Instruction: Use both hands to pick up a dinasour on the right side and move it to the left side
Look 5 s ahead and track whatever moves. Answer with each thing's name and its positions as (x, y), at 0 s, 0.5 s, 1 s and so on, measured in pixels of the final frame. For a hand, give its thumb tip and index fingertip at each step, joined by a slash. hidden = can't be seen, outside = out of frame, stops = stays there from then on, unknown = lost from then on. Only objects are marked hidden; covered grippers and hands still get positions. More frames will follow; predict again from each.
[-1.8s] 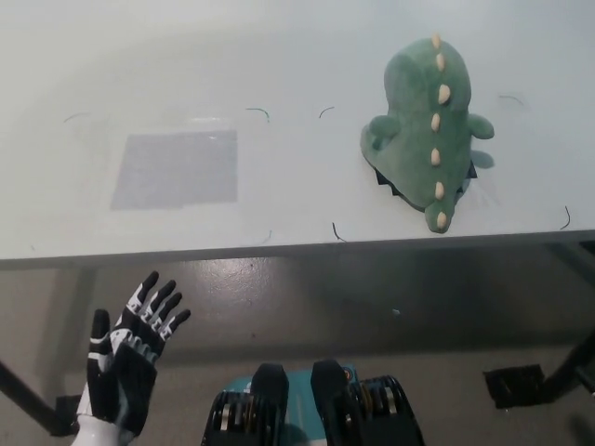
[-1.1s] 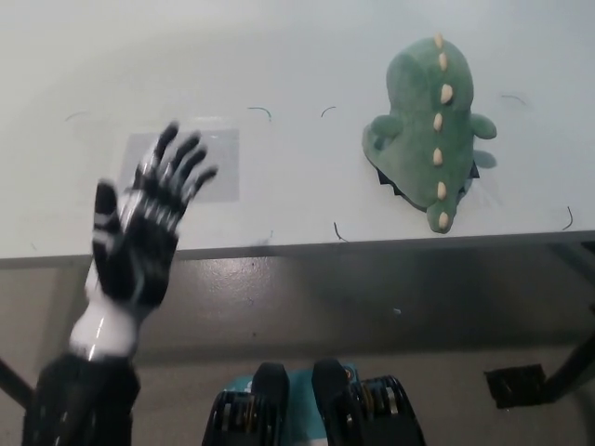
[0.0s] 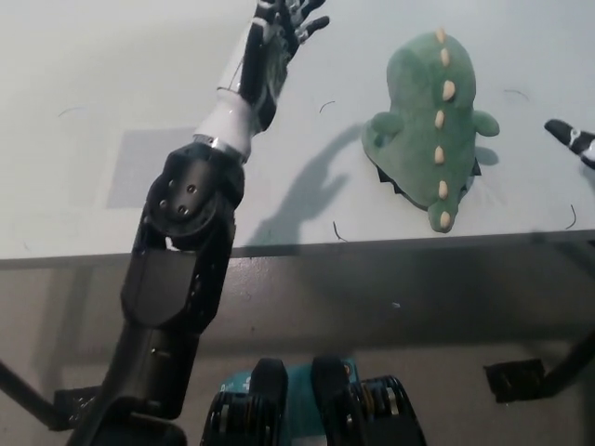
left robot hand: (267, 0)/(299, 0) (333, 0)/(361, 0) (351, 19)/(365, 47) (350, 41)/(362, 72) (363, 53)/(369, 85) (367, 63)/(371, 95) (365, 77)/(368, 107) (359, 90)/(362, 117) (367, 92)/(370, 119) (376, 91)/(381, 120) (383, 87)/(387, 120)
right robot hand: (548, 125)/(593, 45) (510, 91)/(572, 7) (509, 114)/(566, 45) (502, 114)/(549, 62) (500, 114)/(542, 68) (483, 130)/(520, 92) (471, 139)/(505, 107) (456, 143)/(490, 112) (419, 152)/(467, 120) (405, 149)/(471, 118) (408, 140)/(482, 110)

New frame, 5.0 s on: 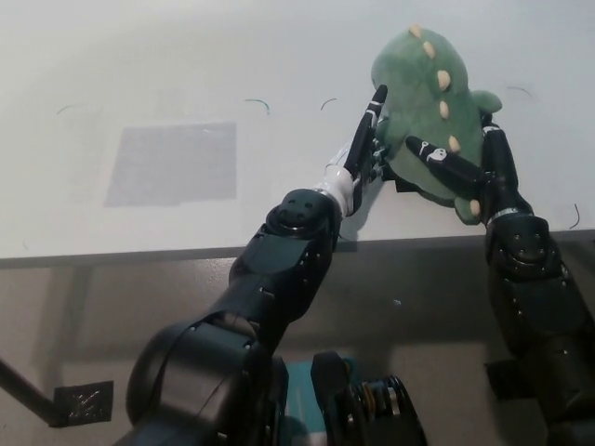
green plush dinosaur: (430, 119) (430, 116) (411, 110) (389, 104) (349, 102) (302, 120) (273, 131) (239, 148) (221, 145) (191, 138) (180, 133)
left robot hand: (383, 87)/(387, 120) (381, 85)/(385, 118) (362, 79)/(367, 113) (338, 73)/(345, 108) (291, 73)/(301, 109) (248, 100)/(258, 129) (218, 118)/(229, 146) (184, 140)/(198, 156) (164, 138)/(181, 151) (129, 136)/(151, 147) (115, 137)/(139, 142)
right robot hand: (408, 140)/(482, 110) (406, 138)/(482, 106) (388, 131)/(462, 100) (366, 127)/(439, 94) (326, 132)/(398, 91) (283, 152)/(351, 103) (255, 161)/(319, 111) (226, 187)/(288, 128) (212, 188)/(274, 130) (184, 186)/(247, 125) (177, 187)/(238, 121)

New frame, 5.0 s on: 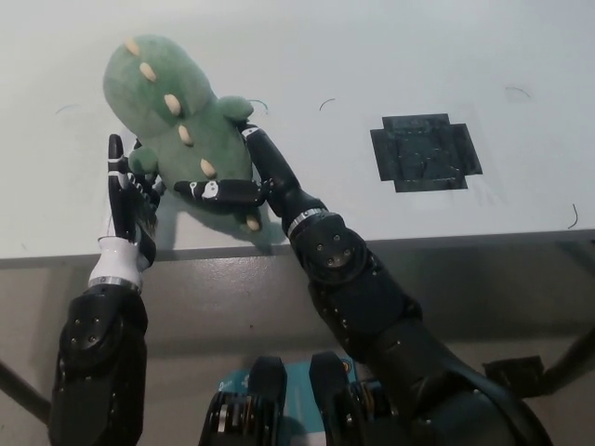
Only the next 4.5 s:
green plush dinosaur: (180, 133) (179, 133) (181, 131) (187, 131) (197, 135) (218, 136) (229, 133) (225, 143) (229, 151) (232, 152)
left robot hand: (115, 137)/(139, 142) (114, 138)/(139, 143) (116, 136)/(141, 142) (122, 133)/(143, 142) (128, 129)/(145, 142) (136, 103)/(149, 127) (145, 95)/(154, 120) (104, 127)/(128, 128) (92, 158)/(121, 146) (111, 192)/(139, 172)
right robot hand: (177, 187)/(238, 121) (176, 189)/(238, 121) (177, 184)/(239, 117) (185, 173)/(235, 94) (199, 164)/(234, 70) (219, 150)/(257, 68) (233, 151)/(271, 64) (282, 158)/(322, 67) (335, 160)/(379, 64) (399, 189)/(446, 95)

